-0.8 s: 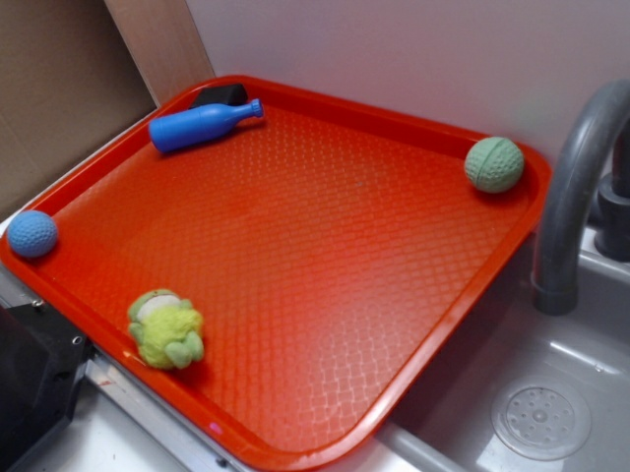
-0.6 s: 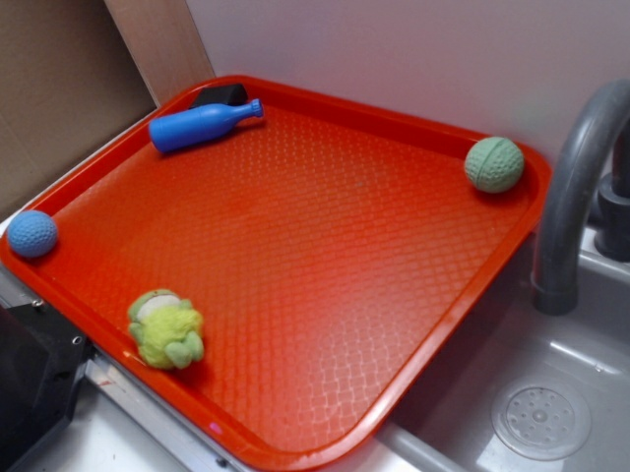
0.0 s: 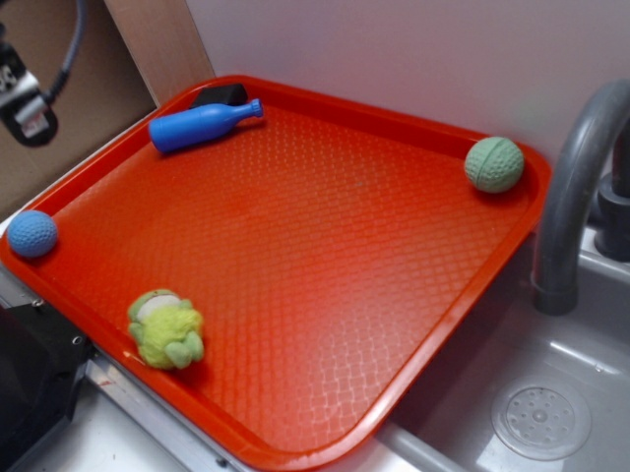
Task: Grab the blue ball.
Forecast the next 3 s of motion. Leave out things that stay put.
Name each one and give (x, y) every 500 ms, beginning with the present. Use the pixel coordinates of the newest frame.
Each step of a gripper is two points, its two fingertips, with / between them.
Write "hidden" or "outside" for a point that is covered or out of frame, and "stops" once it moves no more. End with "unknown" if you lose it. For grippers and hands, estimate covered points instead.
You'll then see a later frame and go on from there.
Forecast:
blue dimpled ball: (33, 234) (33, 234) (32, 234) (32, 232) (33, 230) (35, 216) (87, 148)
black robot gripper: (39, 140)/(0, 118) (46, 206)/(0, 175) (49, 251)/(5, 214) (51, 252)/(13, 220) (55, 245)/(18, 220) (55, 230)/(18, 206) (107, 161)/(68, 139)

